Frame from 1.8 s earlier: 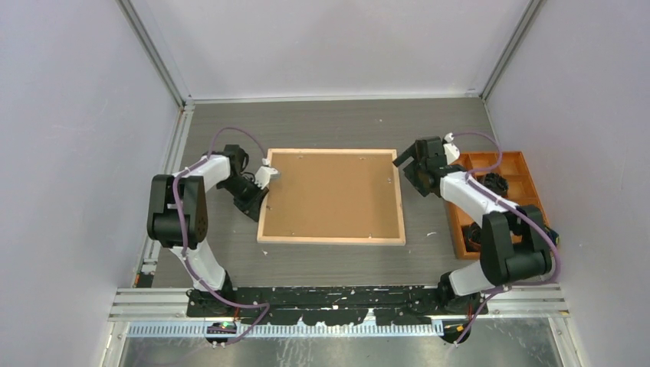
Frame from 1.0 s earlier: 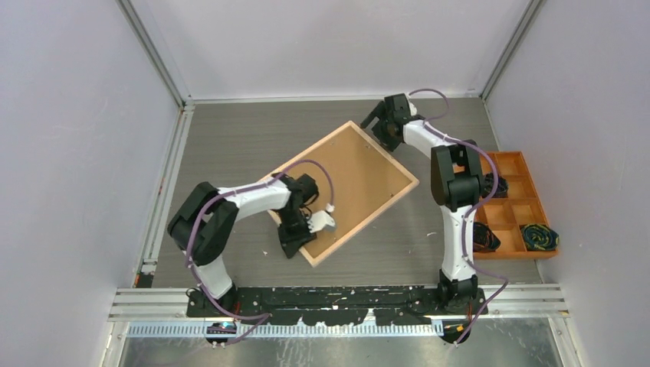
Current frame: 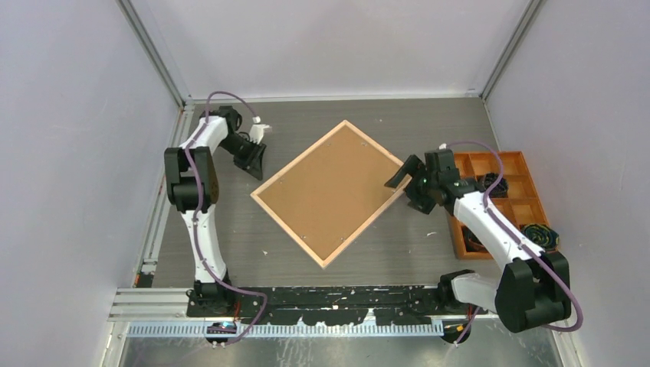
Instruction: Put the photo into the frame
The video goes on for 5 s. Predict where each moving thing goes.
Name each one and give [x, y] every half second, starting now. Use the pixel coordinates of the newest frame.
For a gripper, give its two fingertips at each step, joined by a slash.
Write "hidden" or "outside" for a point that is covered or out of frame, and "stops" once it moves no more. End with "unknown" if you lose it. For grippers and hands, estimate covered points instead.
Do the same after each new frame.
wooden picture frame with photo: [334, 190] [336, 193] [340, 207] stops
robot's left gripper: [259, 176]/[263, 177] [267, 189]/[269, 190] [273, 226]/[273, 226] [275, 215]/[276, 215] [276, 217]/[276, 217] [275, 217]/[276, 217] [275, 217]/[276, 217] [275, 217]/[276, 217] [279, 181]/[283, 182] [292, 187]/[294, 186] [293, 187]/[294, 187]
robot's right gripper: [387, 185]/[408, 203] [378, 195]/[397, 214] [376, 180]/[397, 197] [317, 197]/[331, 203] [280, 212]/[293, 216] [275, 211]/[288, 217] [274, 211]/[285, 217] [280, 204]/[292, 210] [304, 179]/[316, 186] [311, 165]/[322, 173] [309, 159]/[317, 165]

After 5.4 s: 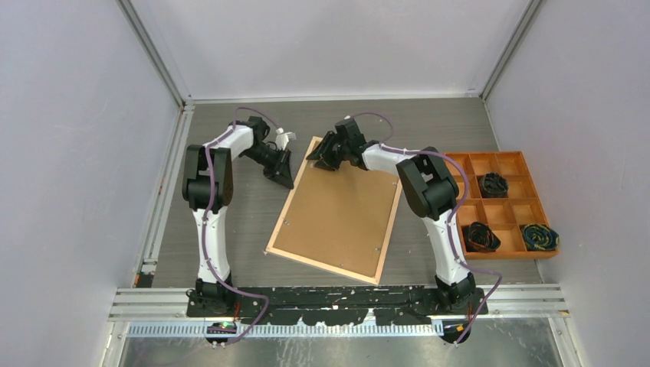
wooden picture frame with photo: [340, 207] [340, 207] [340, 207] [340, 207] [340, 207] [339, 204] [326, 205] [325, 205] [326, 205] [335, 207] [345, 205]
robot's left gripper: [292, 187]/[294, 187] [293, 187]/[294, 187] [293, 187]/[294, 187] [288, 189]/[290, 189] [276, 207]/[280, 209] [281, 225]/[285, 228] [307, 239]/[312, 245] [254, 166]/[262, 169] [243, 181]/[250, 182] [254, 198]/[259, 200] [262, 212]/[267, 213]
robot's right gripper: [307, 160]/[314, 166] [305, 160]/[311, 165] [303, 160]/[310, 165] [318, 148]/[335, 165] [395, 167]/[413, 187] [375, 150]/[389, 170] [323, 136]/[342, 150] [381, 152]/[401, 169] [384, 210]/[406, 229] [383, 205]/[406, 222] [392, 175]/[416, 191]

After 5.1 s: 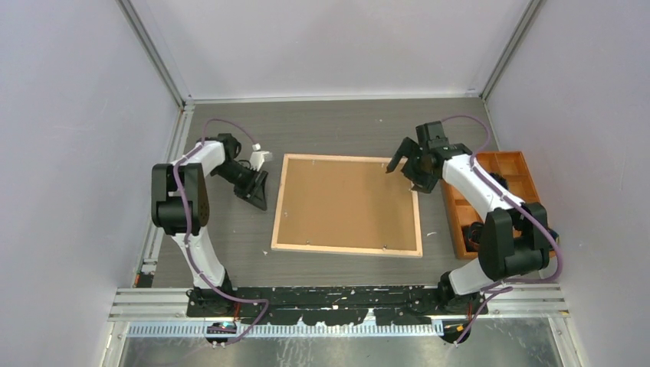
robot's left gripper: [261, 206]/[267, 208] [275, 212]/[277, 212] [276, 212]/[277, 212] [276, 212]/[277, 212] [276, 213]/[277, 212] [276, 213]/[277, 212] [276, 213]/[277, 212] [276, 213]/[277, 212] [275, 212]/[276, 212] [275, 212]/[276, 212] [268, 206]/[274, 206]
robot's right gripper: [387, 173]/[412, 188] [308, 192]/[329, 199] [275, 205]/[295, 212] [277, 208]/[287, 212] [276, 208]/[286, 211] [274, 206]/[284, 210] [278, 204]/[288, 208] [276, 205]/[286, 209] [275, 207]/[284, 211] [275, 208]/[283, 211] [293, 207]/[309, 207]

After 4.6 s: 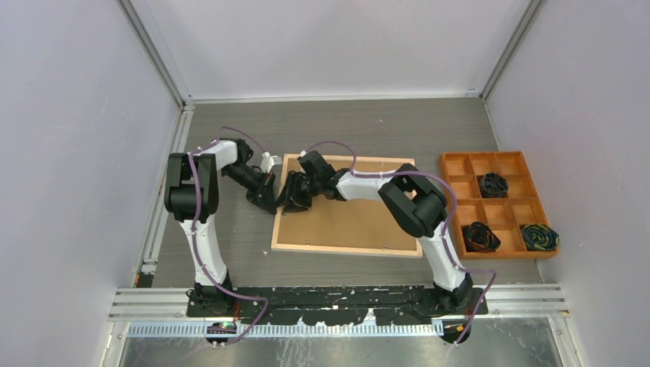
wooden picture frame with photo: [348, 204] [348, 204] [348, 204] [352, 211] [355, 219] [353, 219] [351, 215] [349, 207] [348, 198] [344, 181] [338, 161]
robot's left gripper: [275, 212]/[276, 212] [262, 202]/[270, 202] [252, 209]/[262, 214] [252, 212]/[264, 221] [253, 213]/[262, 236] [266, 198]/[265, 229] [289, 199]/[287, 205] [282, 192]/[280, 198] [281, 187]/[280, 194] [271, 146]/[281, 182] [227, 126]/[252, 143]
robot's right gripper: [275, 207]/[283, 211] [300, 220]/[317, 215] [321, 252]/[336, 238] [322, 255]/[330, 244] [316, 247]/[317, 246] [306, 236]/[307, 235] [307, 223]/[311, 218] [329, 225]/[347, 199] [339, 232]/[352, 207] [353, 184]/[359, 177] [332, 141]/[339, 139]

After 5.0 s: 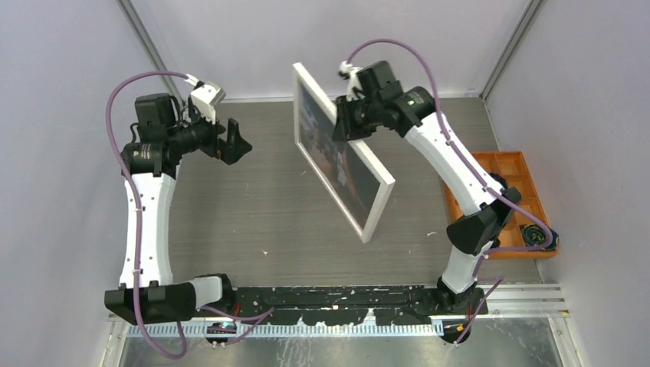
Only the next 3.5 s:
wooden picture frame with photo: [337, 159] [334, 159] [327, 177] [323, 187] [323, 192] stops
robot's left gripper: [227, 129]/[252, 145] [241, 161]/[261, 171] [234, 172]/[255, 183] [226, 173]/[250, 182] [226, 177]/[250, 185] [228, 184]/[253, 186] [233, 177]/[258, 180] [234, 179]/[259, 183]
robot's right gripper: [335, 138]/[342, 136] [362, 150]/[367, 154] [358, 178]/[362, 182] [358, 193]/[362, 197] [356, 191]/[375, 203] [419, 157]/[446, 171] [434, 171]/[462, 183] [435, 174]/[462, 184]

